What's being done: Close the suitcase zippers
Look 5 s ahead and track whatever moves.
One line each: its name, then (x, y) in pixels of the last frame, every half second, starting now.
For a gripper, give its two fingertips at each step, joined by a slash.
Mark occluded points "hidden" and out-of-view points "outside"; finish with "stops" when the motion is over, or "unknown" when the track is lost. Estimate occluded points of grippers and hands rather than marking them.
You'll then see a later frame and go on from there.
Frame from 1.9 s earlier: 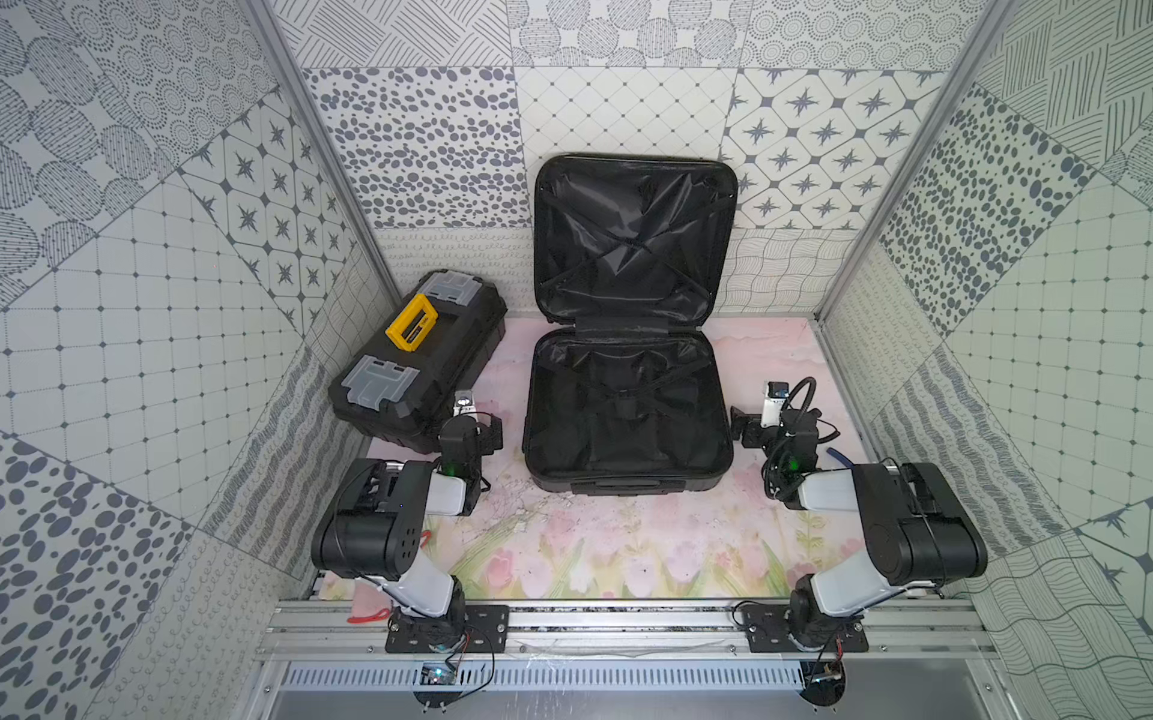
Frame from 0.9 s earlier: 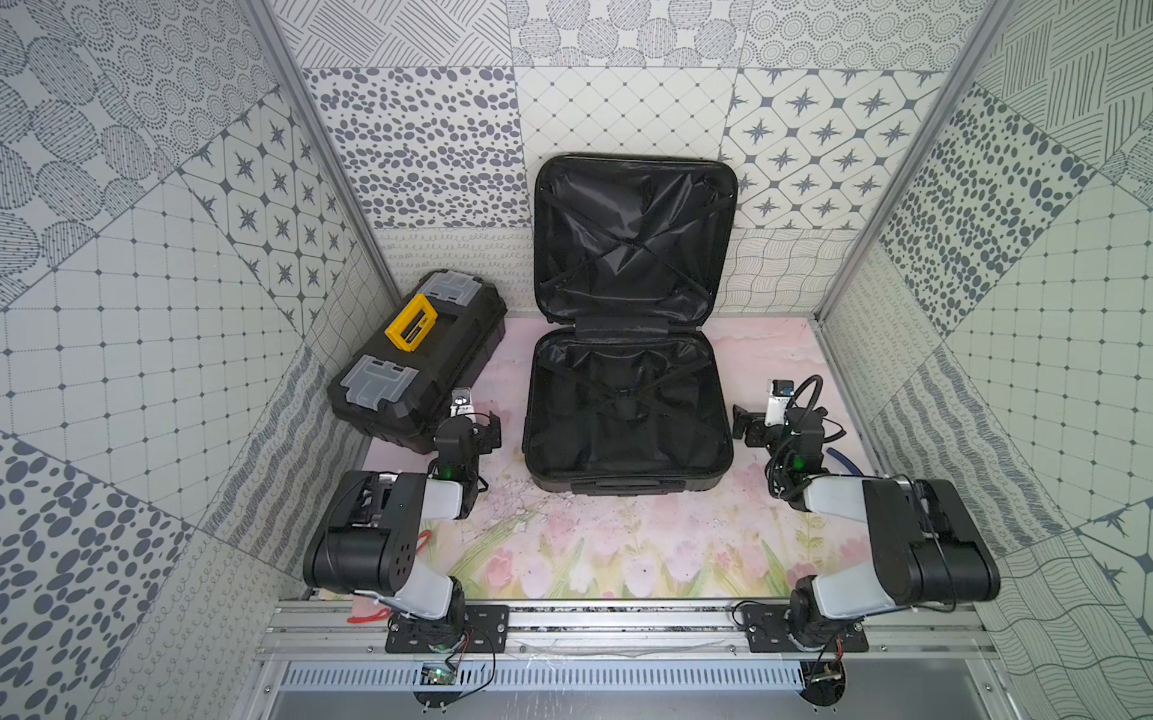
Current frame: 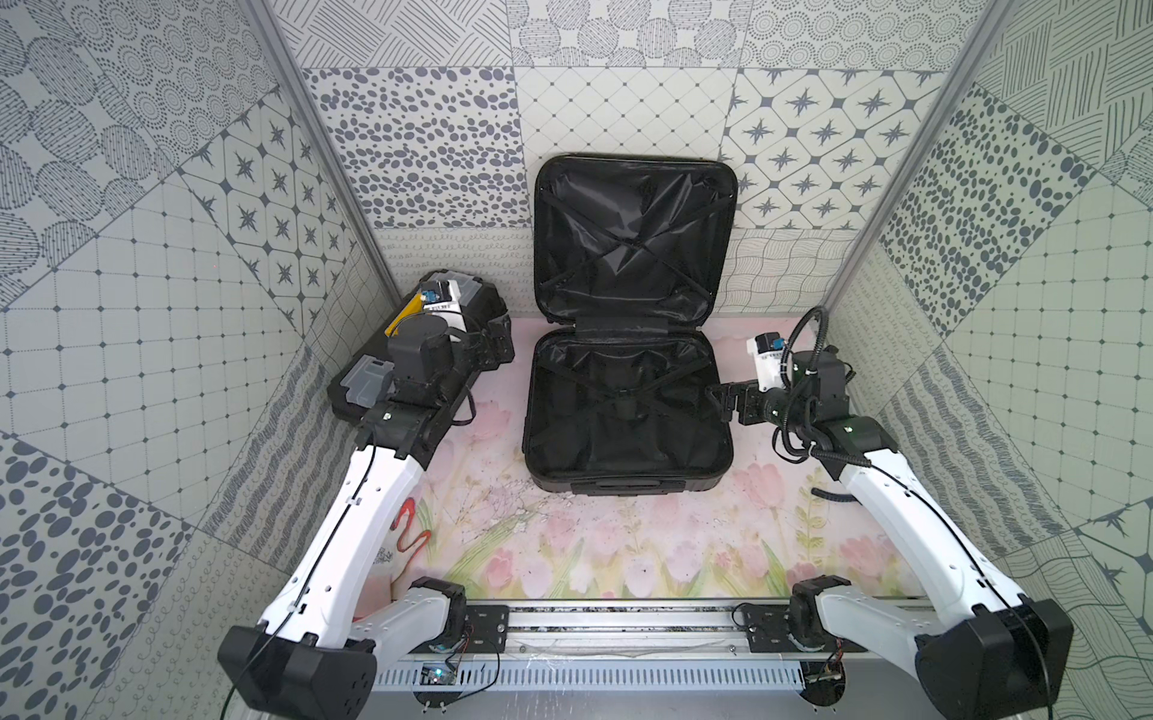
black hard-shell suitcase: (631, 326) (631, 326) (631, 326) (631, 326) (631, 327) (629, 331) (630, 341) (627, 354) (633, 368) (637, 381) (634, 383)
robot's left gripper: (458, 325)/(506, 319) (505, 273)/(550, 269) (520, 257)/(554, 259) (535, 263)/(552, 264) (545, 256)/(548, 257) (538, 263)/(540, 264) (527, 289)/(529, 290) (518, 316)/(520, 317) (523, 345)/(528, 346) (525, 398)/(548, 409) (508, 436)/(531, 438)
robot's right gripper: (709, 389)/(748, 385) (701, 401)/(741, 401) (695, 412)/(735, 415) (698, 420)/(731, 423) (714, 422)/(717, 423) (719, 422)/(721, 422) (720, 422)/(722, 422) (721, 420)/(723, 420) (719, 419)/(721, 419) (697, 416)/(719, 419) (701, 462)/(733, 458)

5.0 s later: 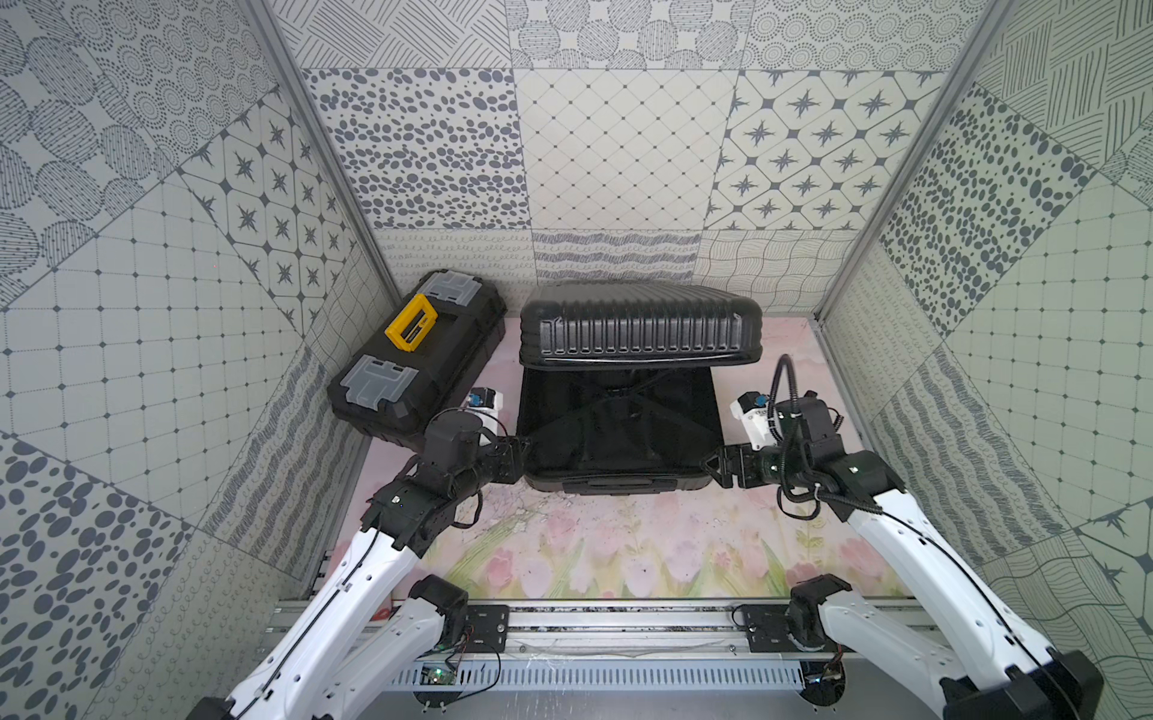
robot's left gripper: (505, 439)/(528, 440) (482, 487)/(506, 473) (492, 459)/(521, 431) (510, 415)/(540, 390) (522, 362)/(550, 345) (558, 323)/(584, 315) (551, 313)/(581, 306) (518, 414)/(552, 396) (525, 512)/(549, 489) (560, 493)/(574, 467) (569, 481)/(578, 465)
robot's right gripper: (702, 462)/(735, 458) (732, 399)/(765, 399) (707, 372)/(737, 381) (698, 390)/(729, 398) (691, 408)/(724, 414) (677, 452)/(713, 457) (707, 443)/(750, 445) (707, 388)/(745, 384) (691, 363)/(725, 358) stops

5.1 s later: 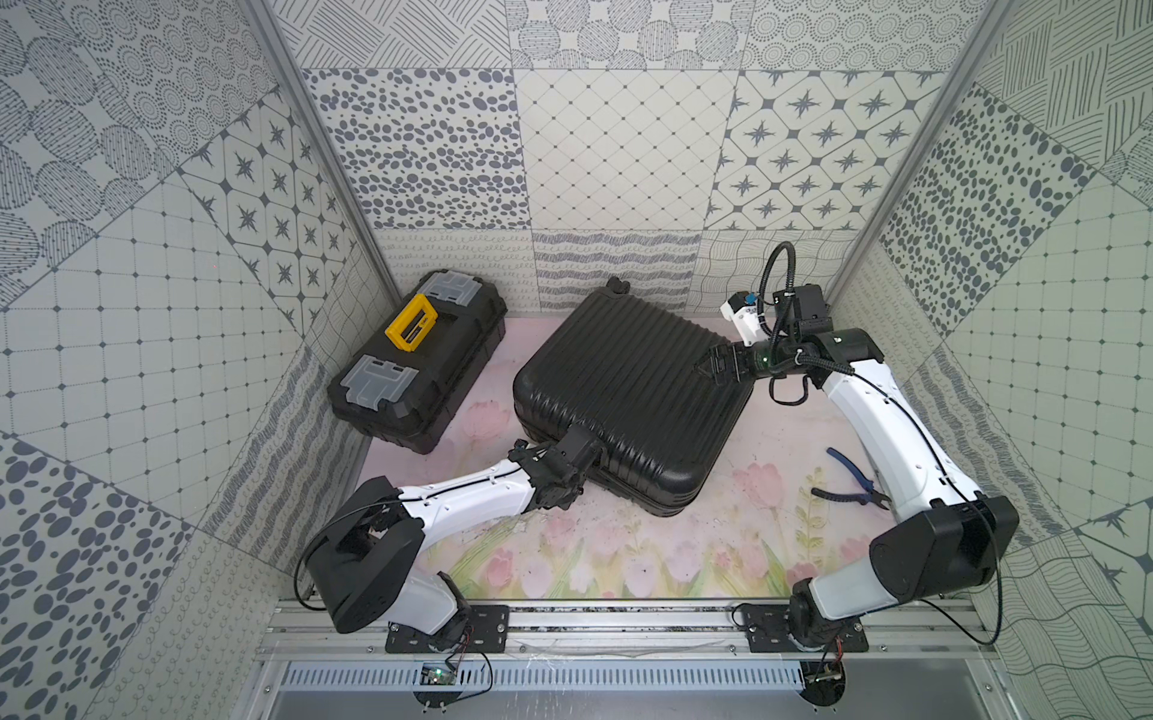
black hard-shell suitcase: (631, 398) (623, 393) (611, 387) (603, 378) (603, 373) (602, 368) stops
robot's left gripper: (570, 478)/(578, 465) (558, 460)/(559, 458) (519, 435)/(521, 434) (509, 413)/(511, 412) (508, 405)/(510, 404) (507, 393)/(509, 392) (505, 384)/(507, 384) stops
robot's right gripper: (696, 367)/(731, 361) (705, 374)/(740, 370) (710, 409)/(742, 402) (705, 432)/(733, 425) (710, 424)/(732, 420) (693, 417)/(711, 412) (689, 418)/(702, 412) (696, 425)/(707, 423) (687, 422)/(694, 419) stops

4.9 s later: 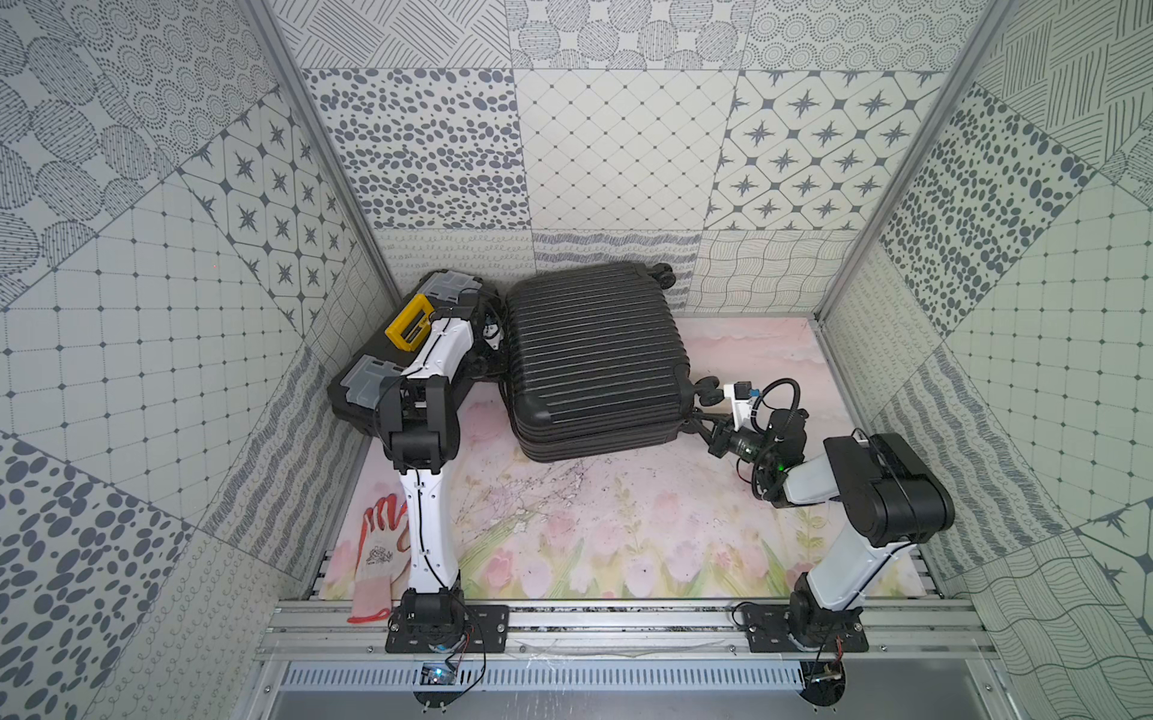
black hard-shell suitcase: (598, 360) (596, 363) (601, 370) (625, 384) (642, 395) (649, 400) (655, 405) (662, 408) (643, 400) (632, 392) (634, 388)
robot's left gripper: (506, 382)/(507, 382) (505, 381)/(506, 381) (506, 383)/(508, 383) (525, 401)/(527, 401) (542, 429)/(544, 428) (547, 434)/(549, 433) (558, 448)/(560, 447) (574, 459)/(576, 457) (563, 462)/(564, 460) (563, 460)/(564, 458) (573, 458)/(574, 456)
robot's right gripper: (689, 416)/(689, 416) (681, 435)/(682, 435) (658, 462)/(658, 461) (625, 483)/(625, 483) (592, 510)/(592, 509) (593, 513)/(593, 513) (617, 522)/(617, 522) (642, 527)/(642, 526) (640, 520)/(640, 520) (636, 524)/(650, 505) (678, 467)/(713, 468)

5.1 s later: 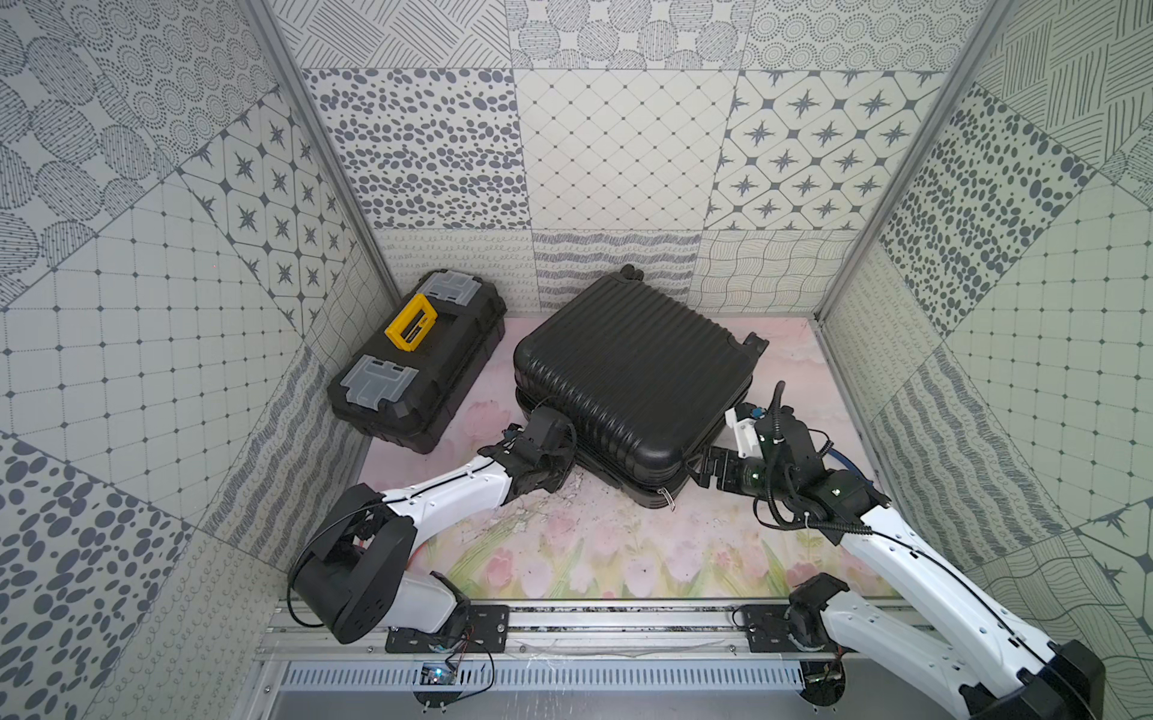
black hard-shell suitcase: (634, 387) (618, 387) (621, 384) (620, 372) stops
robot's left gripper: (573, 458)/(574, 456) (582, 475)/(583, 473) (594, 476)/(595, 474) (611, 466)/(612, 464) (613, 458)/(613, 456) (608, 452)/(608, 450) (598, 456)/(599, 454) stops
robot's right gripper: (683, 459)/(718, 468) (704, 403)/(724, 418) (700, 383)/(725, 396) (692, 360)/(714, 371) (710, 359)/(736, 365) (726, 442)/(747, 433) (705, 449)/(716, 438) (702, 453)/(706, 448) (704, 455)/(706, 453) (699, 469)/(709, 458) (697, 457)/(709, 451)

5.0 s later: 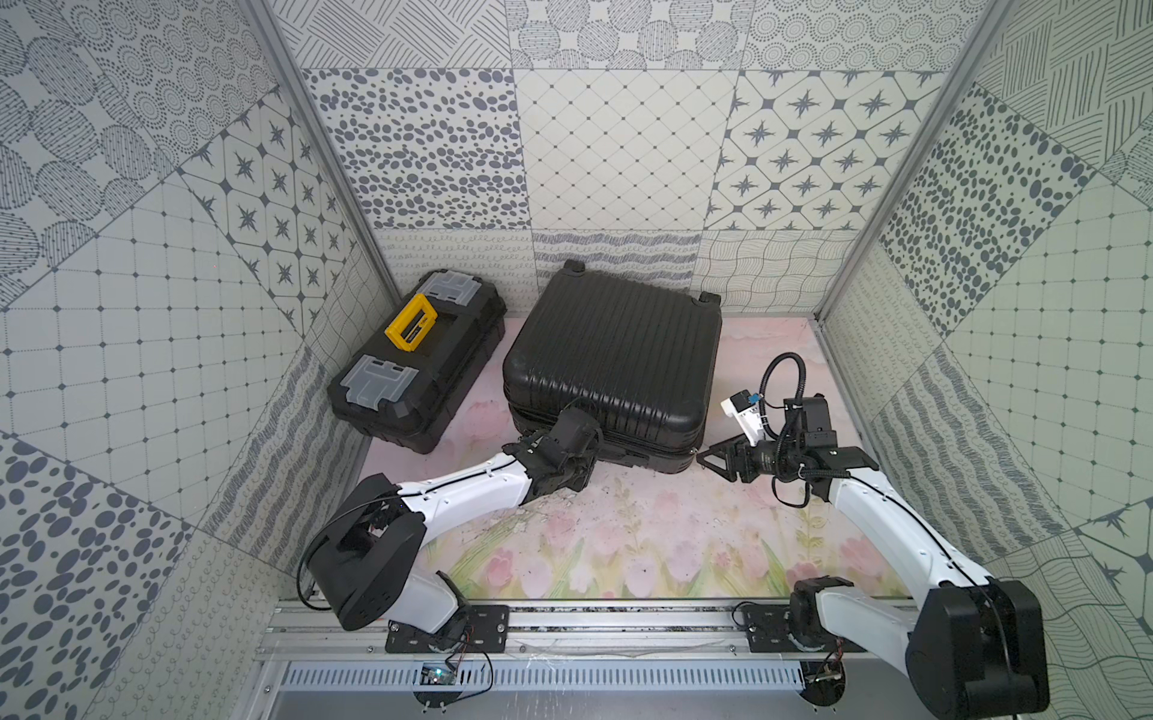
black hard-shell suitcase: (612, 369) (612, 367) (612, 367) (612, 367) (626, 371) (632, 376) (641, 378) (645, 378) (658, 378) stops
robot's left gripper: (591, 452)/(592, 450) (590, 451)/(591, 449) (591, 450)/(591, 448) (591, 449)/(591, 447) (592, 448)/(593, 446) (589, 455)/(590, 453) (593, 451)/(594, 450) (599, 450)/(600, 448) (626, 467)/(627, 465) (627, 457)/(627, 455) (627, 475)/(630, 463)
robot's right gripper: (698, 458)/(710, 451) (697, 454)/(705, 456) (691, 454)/(695, 457) (690, 457)/(691, 457) (691, 473)/(691, 473) (675, 490)/(676, 489) (650, 488)/(651, 487) (649, 477)/(649, 477) (634, 474)/(634, 473) (630, 461)/(630, 460) (639, 485)/(659, 466)

